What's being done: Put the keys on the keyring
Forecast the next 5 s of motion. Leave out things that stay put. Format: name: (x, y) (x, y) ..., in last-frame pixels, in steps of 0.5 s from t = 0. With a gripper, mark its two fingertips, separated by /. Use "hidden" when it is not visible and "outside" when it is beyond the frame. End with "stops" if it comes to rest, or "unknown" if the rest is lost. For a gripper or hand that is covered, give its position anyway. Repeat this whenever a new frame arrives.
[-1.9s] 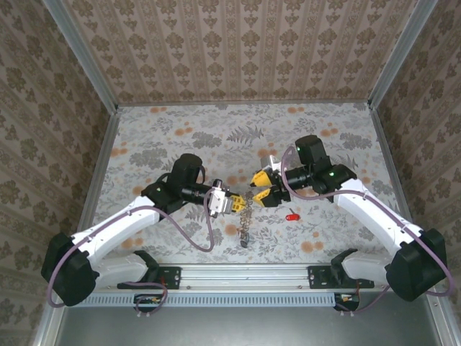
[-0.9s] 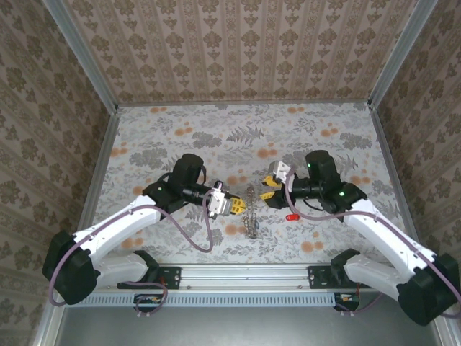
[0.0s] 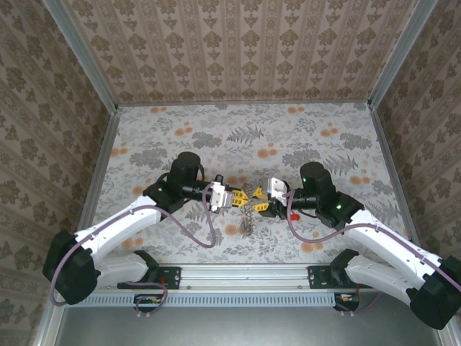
robot's left gripper: (247, 200)/(247, 200) (248, 200)/(248, 201) (248, 198)/(247, 204) (249, 195)/(248, 202) (248, 190)/(248, 198) (248, 193)/(249, 198) (248, 189)/(248, 196) (248, 193)/(248, 200) (248, 194)/(248, 201) (247, 195)/(247, 196) (245, 199)/(245, 199)
robot's right gripper: (252, 207)/(253, 197) (251, 203)/(251, 199) (253, 200)/(253, 200) (255, 198)/(255, 197) (254, 196)/(254, 196) (253, 195)/(253, 194) (252, 194)/(252, 194) (252, 195)/(252, 194) (252, 195)/(252, 194) (252, 195)/(252, 195) (255, 204)/(256, 197)

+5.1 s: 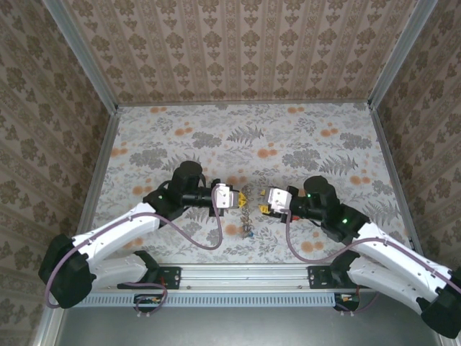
robot's left gripper: (245, 201)/(245, 201) (245, 204)/(245, 204) (246, 204)/(246, 204) (245, 204)/(245, 204) (246, 203)/(246, 203) (246, 205)/(246, 205) (245, 202)/(245, 203) (240, 193)/(240, 203) stops
robot's right gripper: (259, 205)/(261, 195) (254, 206)/(256, 191) (248, 196)/(250, 186) (260, 193)/(263, 183) (255, 209)/(255, 198) (249, 207)/(250, 198) (247, 202)/(247, 201) (245, 196)/(245, 195) (243, 191)/(243, 191) (242, 194)/(242, 193) (244, 197)/(244, 197)

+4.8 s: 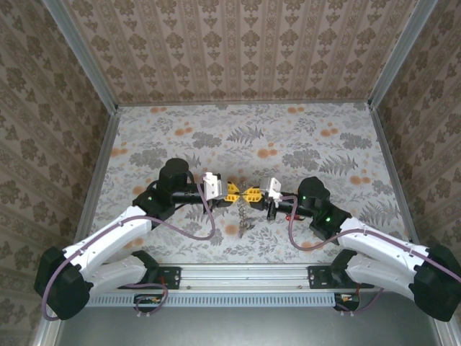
large metal keyring with keys: (242, 204) (241, 210) (244, 212) (247, 208) (247, 204) (244, 203) (247, 206) (251, 210) (252, 206) (254, 206) (255, 208)
robot's left gripper: (239, 193)/(239, 197) (240, 192)/(240, 199) (244, 196)/(244, 200) (244, 199)/(244, 199) (246, 199)/(246, 199) (247, 198)/(247, 198) (247, 198)/(247, 198) (247, 198)/(247, 200) (246, 197)/(246, 202) (250, 195)/(251, 204) (254, 198)/(254, 200)
robot's right gripper: (243, 196)/(243, 195) (245, 198)/(245, 197) (245, 198)/(245, 197) (250, 198)/(252, 191) (251, 204)/(252, 195) (248, 202)/(249, 196) (251, 200)/(252, 194) (251, 199)/(251, 198) (256, 199)/(256, 199) stops

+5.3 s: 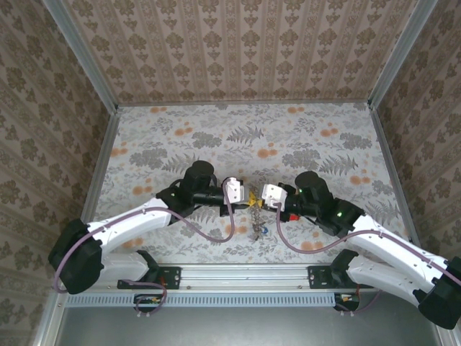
large metal keyring with keys: (256, 209) (259, 212) (257, 207) (258, 206) (257, 206) (263, 205) (263, 208) (262, 210) (260, 212) (264, 207) (267, 203)
robot's left gripper: (255, 201)/(255, 201) (255, 200)/(255, 200) (256, 201)/(256, 201) (258, 200)/(258, 200) (258, 195)/(258, 197) (258, 200)/(257, 206) (259, 198)/(259, 205) (260, 194)/(260, 202) (262, 200)/(262, 201) (264, 197)/(264, 197) (266, 195)/(266, 195)
robot's right gripper: (258, 200)/(258, 200) (260, 203)/(262, 195) (258, 206)/(259, 200) (259, 203)/(260, 198) (260, 197)/(260, 196) (264, 199)/(264, 199) (265, 200)/(266, 200) (265, 202)/(265, 202) (265, 202)/(265, 201) (269, 198)/(271, 193) (268, 197)/(270, 193)

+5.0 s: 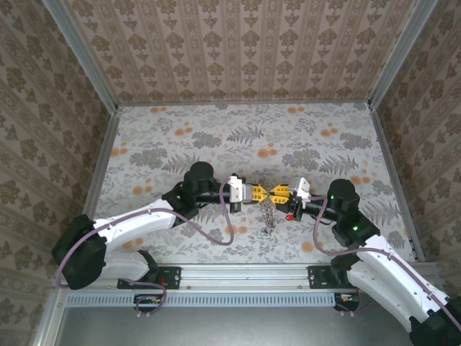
large metal keyring with keys: (267, 203) (268, 205) (275, 205) (284, 198) (313, 167) (331, 143) (333, 140) (338, 144) (341, 144) (339, 144) (334, 146)
robot's left gripper: (266, 195)/(266, 195) (266, 191)/(266, 197) (258, 183)/(259, 199) (251, 182)/(254, 198) (261, 175)/(269, 188) (292, 200)/(302, 205) (294, 215)/(304, 217) (293, 219)/(301, 220) (294, 218)/(300, 219) stops
robot's right gripper: (269, 197)/(270, 192) (269, 197)/(269, 196) (280, 197)/(280, 196) (289, 192)/(289, 191) (316, 154)/(316, 154) (345, 130)/(345, 130) (346, 128)/(347, 128) stops

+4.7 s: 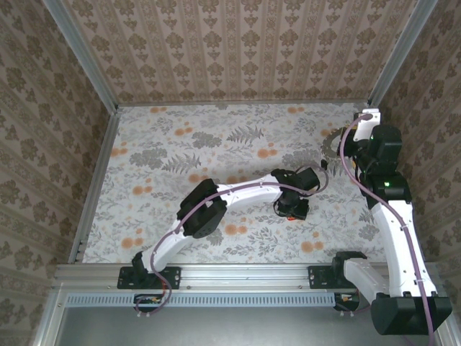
large metal keyring with keys: (339, 144) (330, 147) (322, 150) (299, 179) (269, 210) (258, 211) (249, 215) (247, 211) (246, 209) (247, 211) (249, 213)
key with red tag: (293, 216) hidden hidden (262, 192) hidden (234, 183) (242, 194) (244, 195) (247, 195) (243, 196) (238, 197)
robot's left gripper: (296, 218)/(300, 219) (299, 220)/(299, 220) (283, 207)/(283, 207) (247, 194)/(248, 194) (225, 198)/(225, 198) (230, 187)/(230, 187) (239, 193)/(239, 193) (243, 201)/(243, 201) (243, 201)/(243, 201) (242, 202)/(242, 202) (239, 197)/(239, 197)
robot's right gripper: (348, 127)/(348, 127) (348, 127)/(349, 127) (336, 134)/(336, 134) (304, 165)/(305, 165) (277, 203)/(277, 203) (261, 211)/(261, 210) (251, 208)/(251, 208) (249, 204)/(249, 203) (250, 201)/(251, 201) (252, 199)/(252, 198) (252, 206)/(252, 205)

